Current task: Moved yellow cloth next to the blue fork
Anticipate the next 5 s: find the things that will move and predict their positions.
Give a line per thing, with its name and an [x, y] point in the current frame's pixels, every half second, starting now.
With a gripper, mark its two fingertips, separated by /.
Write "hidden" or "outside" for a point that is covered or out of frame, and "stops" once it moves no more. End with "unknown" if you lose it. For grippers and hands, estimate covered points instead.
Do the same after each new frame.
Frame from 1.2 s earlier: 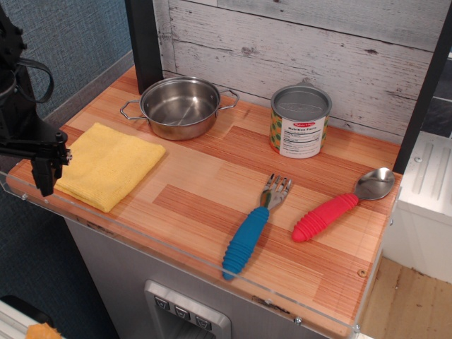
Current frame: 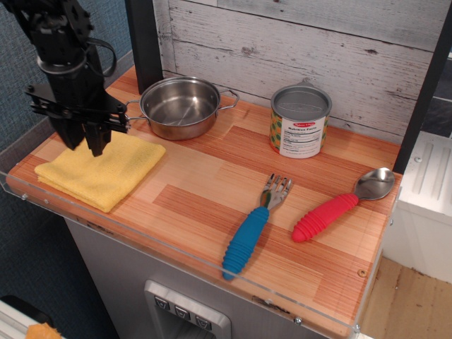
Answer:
yellow cloth: [102, 166] [102, 166] [102, 166] [113, 172] [130, 178] [153, 184] [171, 191] [180, 197] [184, 201] stops
black robot gripper: [73, 149]/[97, 155] [91, 160]/[105, 163] [102, 166]/[111, 168] [113, 172]/[122, 174] [130, 178]/[139, 181] [153, 185]/[163, 188] [171, 191]/[180, 194] [180, 196]/[189, 199] [176, 194]/[197, 198] [159, 167]/[205, 175] [142, 155]/[197, 164]

